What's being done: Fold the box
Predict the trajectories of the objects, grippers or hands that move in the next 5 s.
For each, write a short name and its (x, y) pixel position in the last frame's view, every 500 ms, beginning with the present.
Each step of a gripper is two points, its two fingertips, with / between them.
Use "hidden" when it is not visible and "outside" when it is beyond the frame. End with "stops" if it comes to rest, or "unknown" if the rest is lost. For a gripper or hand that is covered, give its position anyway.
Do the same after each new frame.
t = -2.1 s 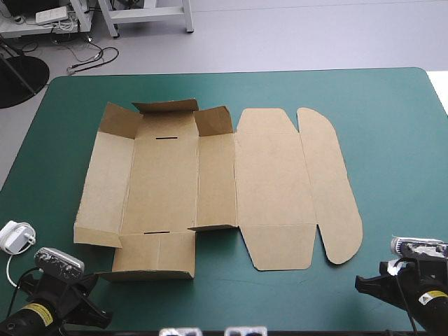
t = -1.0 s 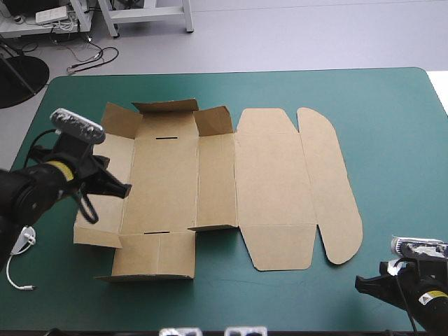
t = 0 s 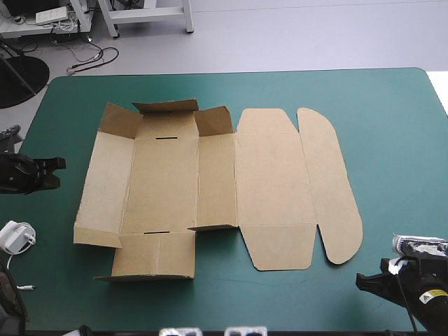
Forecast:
brown cardboard box: (220, 189) (220, 189) (220, 189) (222, 189) (229, 193) (245, 208) (250, 220) (252, 226) (250, 225) stops
left gripper: (59, 182)/(46, 188) (71, 186)/(58, 195) (91, 191)/(75, 206) (108, 194)/(95, 207) (125, 185)/(122, 187) (156, 147)/(154, 145) (205, 130)/(204, 127) (230, 141)/(230, 136) (228, 151)/(227, 139) (229, 155)/(226, 137) (229, 155)/(226, 137)
right gripper: (382, 260)/(386, 259) (382, 260)/(386, 259) (381, 261)/(385, 260) (381, 262)/(385, 261) (379, 263)/(384, 262) (377, 263)/(381, 262) (376, 262)/(380, 261) (381, 248)/(385, 245) (391, 197)/(393, 193) (386, 136)/(387, 132) (356, 118)/(356, 114)

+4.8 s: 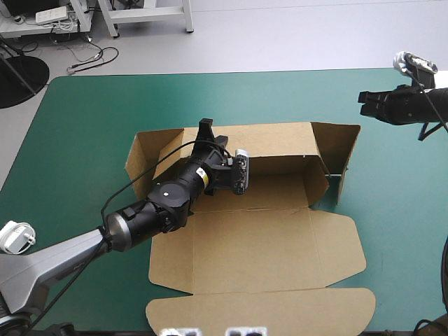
brown cardboard box: (249, 223) (249, 223) (244, 222) (242, 222) (242, 222) (242, 219) (247, 222) (251, 225) (252, 227) (253, 226) (238, 222)
left gripper: (229, 155)/(226, 137) (228, 155)/(225, 136) (224, 154)/(221, 135) (223, 153)/(220, 135) (223, 153)/(220, 135) (222, 151)/(218, 134) (225, 145)/(222, 125) (232, 140)/(228, 124) (212, 119)/(206, 113) (94, 97)/(90, 97) (51, 139)/(48, 139)
right gripper: (361, 112)/(362, 108) (344, 130)/(345, 127) (327, 160)/(327, 157) (315, 175)/(316, 171) (306, 172)/(315, 170) (295, 157)/(309, 155) (298, 157)/(309, 155) (297, 158)/(308, 156) (295, 160)/(306, 158) (301, 157)/(311, 157) (297, 159)/(306, 160)

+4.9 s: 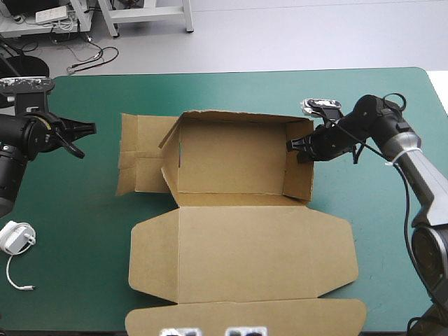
brown cardboard box: (238, 222) (236, 221) (233, 221) (232, 220) (239, 223) (233, 203) (215, 166) (228, 165) (222, 159) (228, 160) (231, 159)
left gripper: (50, 139)/(47, 139) (59, 143)/(55, 143) (68, 147)/(64, 147) (77, 150)/(74, 150) (78, 152)/(75, 152) (80, 137)/(78, 138) (87, 110)/(86, 113) (122, 97)/(122, 100) (137, 96)/(137, 99) (149, 99)/(149, 103) (152, 102)/(152, 106)
right gripper: (298, 160)/(306, 161) (296, 147)/(307, 148) (295, 135)/(309, 135) (289, 148)/(301, 148) (285, 162)/(294, 161) (286, 138)/(295, 136) (289, 96)/(298, 96) (291, 90)/(301, 89) (276, 90)/(285, 90) stops

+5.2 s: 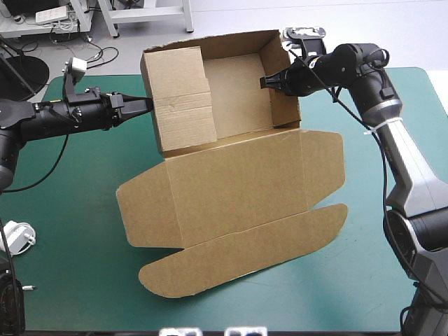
brown cardboard box: (231, 158) (228, 154) (225, 161) (224, 168) (222, 176) (220, 197) (220, 222) (222, 229) (229, 230) stops
left gripper: (153, 103)/(153, 106) (156, 106)/(154, 104) (153, 114)/(149, 117) (149, 119)/(142, 123) (144, 123)/(135, 129) (147, 134)/(141, 137) (164, 156)/(158, 156) (178, 164)/(167, 164) (192, 145)/(166, 148) (172, 98)/(150, 109) (136, 116)/(120, 118)
right gripper: (275, 90)/(284, 90) (275, 89)/(284, 89) (272, 95)/(281, 95) (269, 98)/(278, 98) (267, 102)/(275, 100) (273, 124)/(281, 124) (278, 158)/(285, 157) (277, 166)/(287, 164) (280, 145)/(301, 141) (290, 129)/(313, 127) (287, 147)/(307, 147)

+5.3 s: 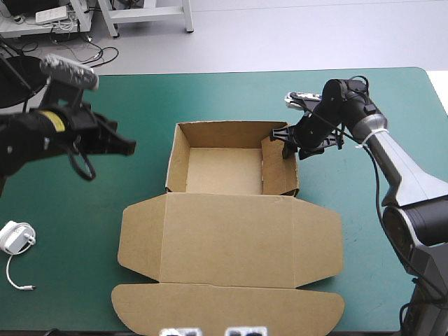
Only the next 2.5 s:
brown cardboard box: (230, 231) (234, 234) (327, 204) (352, 201) (362, 204) (362, 204)
left gripper: (116, 125)/(104, 123) (106, 241)/(97, 240) (94, 260)/(88, 260) (85, 265)/(81, 265) (78, 266)/(74, 266) (79, 265)/(75, 264)
right gripper: (285, 158)/(303, 158) (285, 162)/(293, 160) (393, 146)/(400, 145) (422, 140)/(433, 141) (432, 138)/(447, 140) (416, 141)/(434, 146)

